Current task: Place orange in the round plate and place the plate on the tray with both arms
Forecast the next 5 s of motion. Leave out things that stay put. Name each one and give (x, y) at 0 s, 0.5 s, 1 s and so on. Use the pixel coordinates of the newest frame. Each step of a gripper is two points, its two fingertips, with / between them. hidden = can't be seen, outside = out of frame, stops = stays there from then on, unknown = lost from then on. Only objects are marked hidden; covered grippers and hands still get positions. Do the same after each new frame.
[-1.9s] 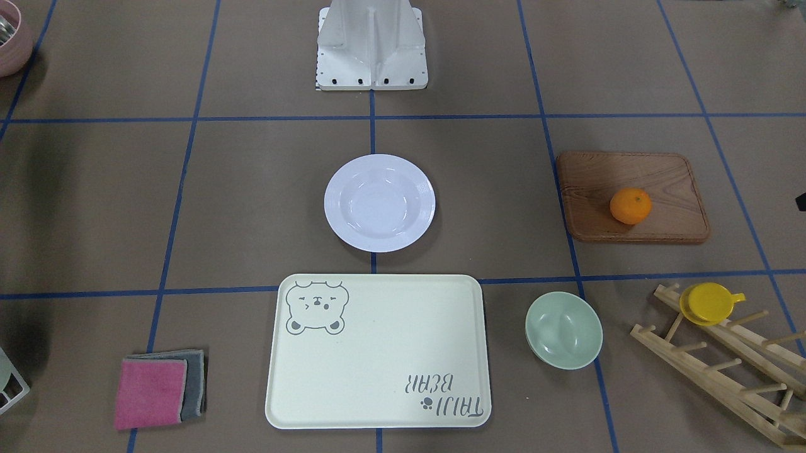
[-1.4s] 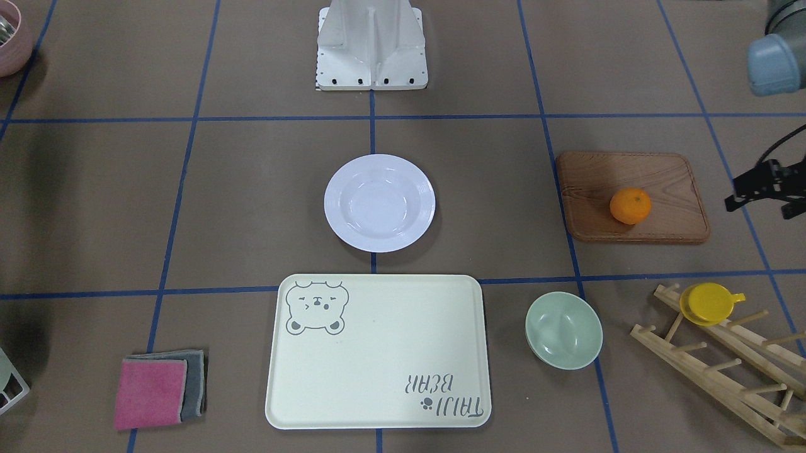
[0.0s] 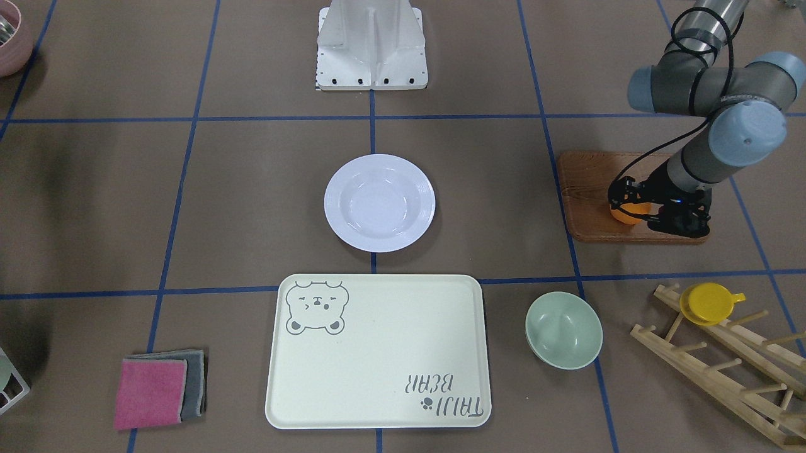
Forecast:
orange: (630, 205) (627, 206) (624, 206) (613, 206) (556, 205) (486, 196) (446, 193) (405, 190) (387, 189) stops
robot's left gripper: (658, 214)/(614, 206) (644, 203)/(602, 195) (646, 203)/(607, 196) (634, 203)/(601, 196) (578, 203)/(542, 194) (502, 194)/(466, 184) (437, 197)/(403, 189) (407, 189)/(375, 181) (413, 189)/(371, 178) (469, 211)/(424, 196) (519, 225)/(474, 208)
robot's right gripper: outside outside outside outside outside outside outside (43, 192)/outside (111, 187)/(69, 210) (168, 186)/(134, 214) (215, 182)/(185, 212)

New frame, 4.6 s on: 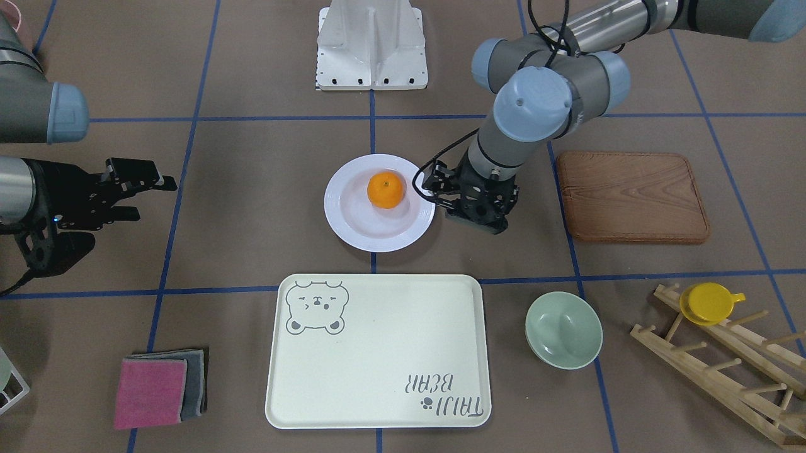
robot's left gripper: (482, 215)/(437, 200) (526, 226)/(481, 209) (546, 224)/(502, 207) (554, 216)/(510, 199) (552, 212)/(508, 194) (557, 206)/(514, 189) (562, 204)/(519, 187) stops
robot's right gripper: (176, 185)/(142, 214) (223, 182)/(194, 212) (267, 197)/(235, 224) (274, 207)/(243, 233) (282, 178)/(254, 207) (293, 173)/(264, 200) (282, 176)/(255, 199) (272, 215)/(242, 233) (274, 211)/(245, 232) (287, 184)/(257, 205) (291, 153)/(259, 175)

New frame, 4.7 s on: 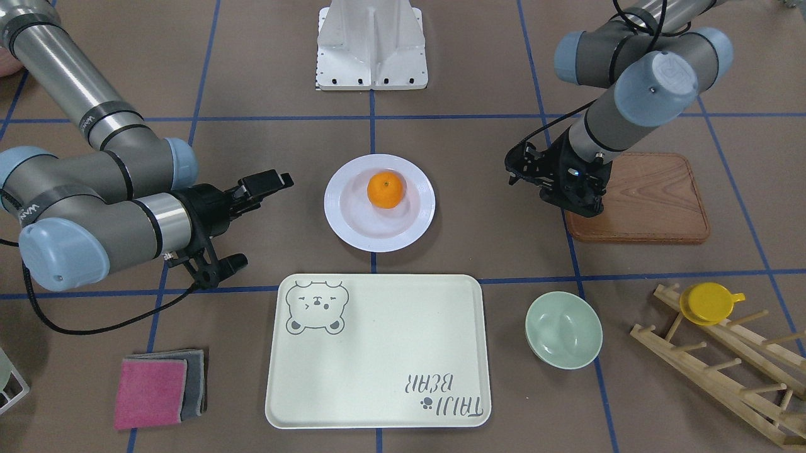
robot's left gripper: (556, 198)/(512, 181) (584, 207)/(541, 190) (708, 224)/(657, 207) (760, 224)/(706, 207) (760, 225)/(707, 208) (756, 221)/(703, 203) (755, 218)/(702, 200) (755, 215)/(702, 196) (755, 211)/(701, 193) (754, 206)/(699, 187) (754, 203)/(699, 184)
robot's right gripper: (295, 167)/(264, 189) (285, 155)/(253, 175) (275, 154)/(244, 172) (229, 147)/(202, 166) (238, 141)/(213, 163) (237, 158)/(209, 177) (226, 188)/(194, 206) (155, 200)/(131, 217) (154, 203)/(132, 220) (128, 213)/(106, 228) (62, 239)/(41, 248)

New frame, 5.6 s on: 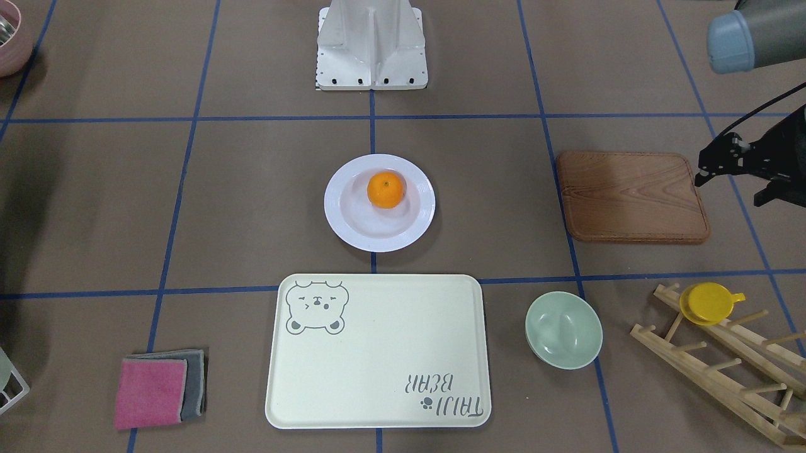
robot's left gripper: (753, 201)/(698, 183) (750, 180)/(693, 162) (749, 174)/(692, 156) stops

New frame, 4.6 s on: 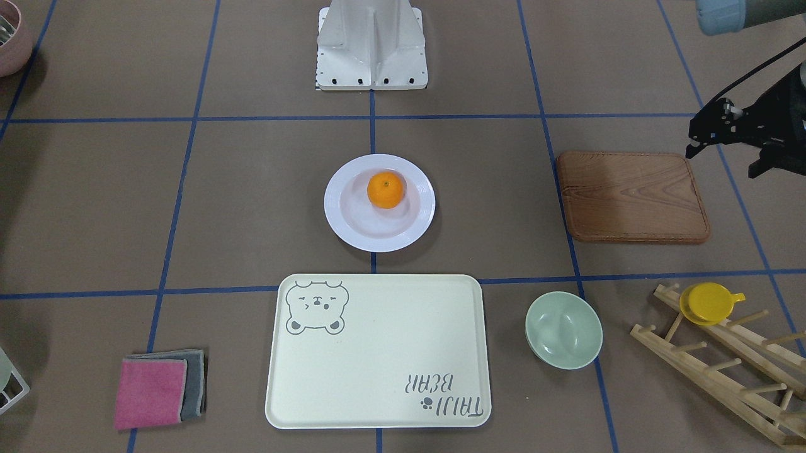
robot's right gripper: outside outside (118, 258)/(80, 260) (273, 224)/(241, 228) (348, 185)/(320, 193) (348, 173)/(321, 182) (331, 177)/(305, 184) (343, 183)/(317, 188) (350, 186)/(329, 190) (343, 191)/(338, 192) (343, 185)/(340, 186)

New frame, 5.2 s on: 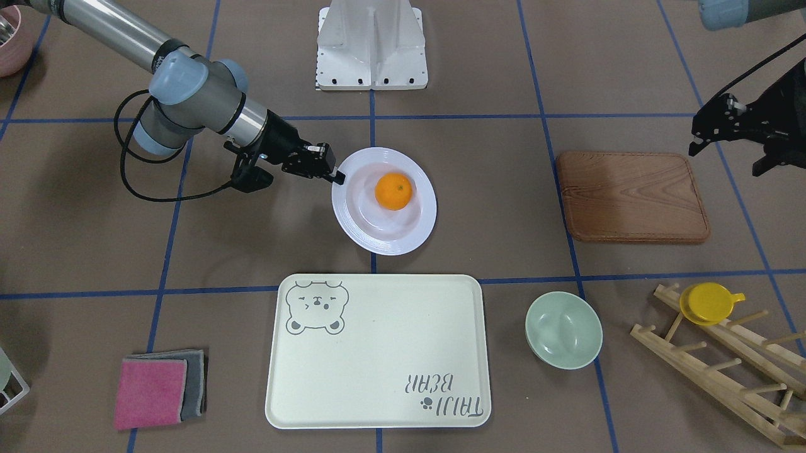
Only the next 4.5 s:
orange: (394, 191) (391, 208) (366, 251) (326, 315) (340, 358) (392, 377) (411, 348) (403, 329) (404, 325) (406, 322)
white round plate: (384, 201) (376, 203) (348, 240) (304, 303) (318, 345) (375, 363) (407, 338) (400, 332) stops
robot's left gripper: (751, 171)/(692, 152) (752, 171)/(693, 152) (752, 170)/(692, 151) (751, 166)/(692, 147) (751, 165)/(691, 146) (752, 165)/(692, 146) (753, 166)/(693, 147) (770, 165)/(709, 149) outside/(771, 183) outside
robot's right gripper: (343, 181)/(341, 182) (340, 175)/(339, 176) (320, 187)/(319, 188) (261, 249)/(260, 249) (264, 318)/(263, 318) (349, 311)/(348, 311) (366, 287)/(352, 284) (306, 251)/(274, 243) (137, 229)/(91, 237) outside

